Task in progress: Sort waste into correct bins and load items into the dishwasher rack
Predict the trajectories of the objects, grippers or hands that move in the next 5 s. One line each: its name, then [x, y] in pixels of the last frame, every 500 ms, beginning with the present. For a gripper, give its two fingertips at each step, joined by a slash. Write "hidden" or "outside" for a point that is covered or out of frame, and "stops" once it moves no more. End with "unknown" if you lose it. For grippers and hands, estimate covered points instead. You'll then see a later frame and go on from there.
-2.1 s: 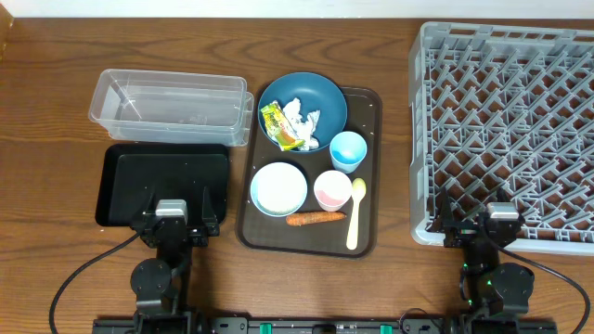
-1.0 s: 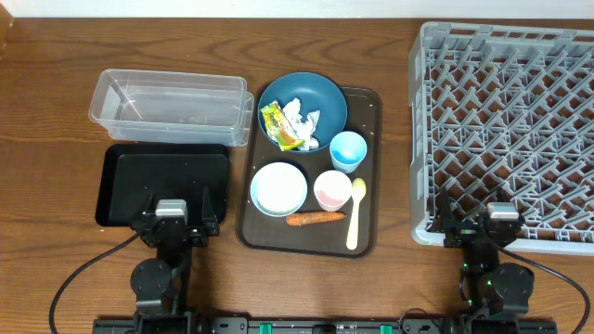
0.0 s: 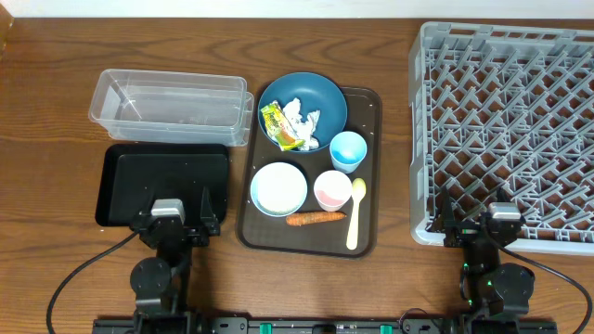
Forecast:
robot's left gripper: [157, 191]/[206, 190] [159, 162]/[207, 161] [164, 162]/[211, 160] [177, 119]/[223, 116] [249, 99]/[289, 107] [266, 115]/[301, 122] [272, 119]/[302, 126] [285, 122]/[294, 125] [289, 123]/[290, 123] [267, 84]/[268, 85] [200, 92]/[208, 92]
robot's right gripper: [444, 188]/[496, 189] [452, 170]/[507, 171] [448, 132]/[501, 133] [444, 133]/[495, 133] [443, 133]/[495, 134] [443, 135]/[494, 136] stops

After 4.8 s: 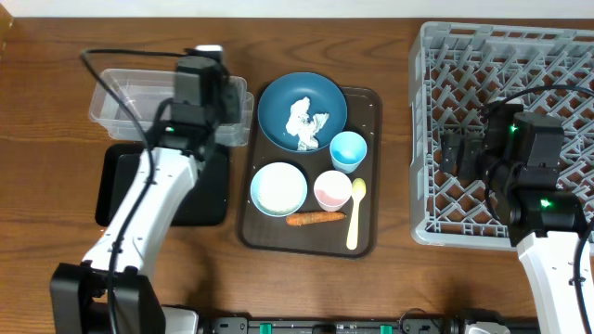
crumpled white napkin: [299, 115] [299, 115] [299, 115] [297, 110] [294, 99] [251, 82] hidden hidden [192, 108] stops
crumpled white napkin: [312, 132] [312, 132] [312, 132] [310, 131] [305, 130] [286, 138] stops
robot's left gripper: [217, 88]/[218, 88] [212, 89]/[226, 88] [268, 93]/[292, 98] [287, 114]/[306, 118] [295, 115]/[295, 115] [231, 82]/[232, 82] [187, 89]/[204, 87] [241, 97]/[260, 99] [278, 128]/[298, 134] [288, 135]/[290, 135] [280, 114]/[281, 114]

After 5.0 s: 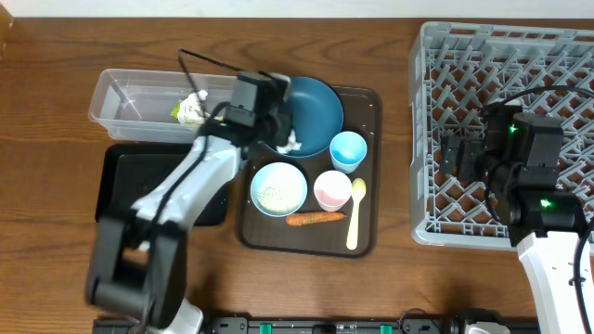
crumpled white napkin: [285, 141] [259, 144] [238, 147] [238, 147] [238, 147] [239, 148] [240, 148] [239, 151] [244, 156] stops
robot's left gripper: [280, 114]/[281, 114] [203, 77]/[204, 77] [197, 116]/[210, 115] [199, 137]/[224, 135] [209, 142]/[234, 141] [222, 140]/[238, 141] [226, 141]/[229, 141] [208, 97]/[211, 97] [216, 135]/[235, 135] [233, 154]/[258, 156] [238, 162]/[260, 165]

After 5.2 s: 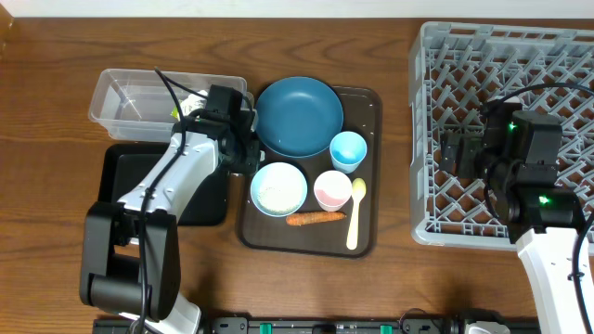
crumpled white napkin: [245, 156] hidden hidden hidden hidden [218, 116] stops
robot's left gripper: [244, 161]/[254, 163] [247, 153]/[248, 153] [212, 98]/[214, 98] [200, 98]/[219, 98] [275, 105]/[294, 110] [290, 85]/[317, 91] [322, 127]/[350, 137] [323, 147]/[342, 154] [331, 146]/[338, 148] [332, 147]/[337, 149] [334, 150]/[335, 150]

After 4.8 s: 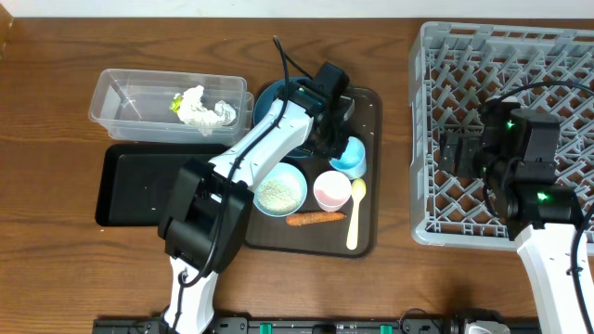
light blue cup: [348, 157] [348, 133] [349, 110] [351, 92] [363, 99] [373, 104] [373, 103] [372, 102] hidden hidden hidden
robot's left gripper: [334, 151]/[335, 152] [315, 127]/[316, 128] [299, 81]/[300, 81] [338, 94]/[339, 94] [351, 101]/[351, 101] [358, 106]/[359, 106] [358, 106]/[358, 106] [333, 116]/[336, 115] [264, 108]/[268, 108] [244, 109]/[249, 109] [243, 109]/[247, 109]
robot's right gripper: [441, 138]/[491, 139] [446, 128]/[497, 131] [385, 123]/[413, 104] [372, 133]/[385, 96] [367, 131]/[378, 92] [368, 127]/[377, 91] [369, 124]/[375, 97] [369, 118]/[378, 97] [388, 102]/[407, 93] [490, 109]/[520, 115] outside

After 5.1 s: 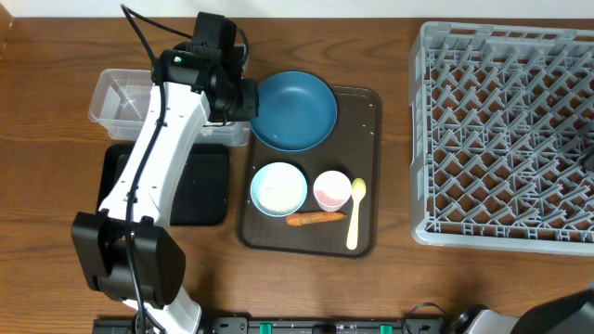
robot's left gripper: [243, 109]/[247, 109] [243, 109]/[247, 109] [243, 109]/[247, 109] [243, 110]/[247, 109] [243, 110]/[247, 109] [242, 110]/[248, 109] [241, 110]/[250, 109] [255, 118]/[275, 120] [281, 161]/[301, 166] [303, 173]/[323, 181] [305, 179]/[324, 186]
robot's right gripper: outside outside outside outside outside outside outside [532, 118]/[561, 135] [462, 110]/[496, 117] [457, 109]/[492, 115] [457, 108]/[492, 114]

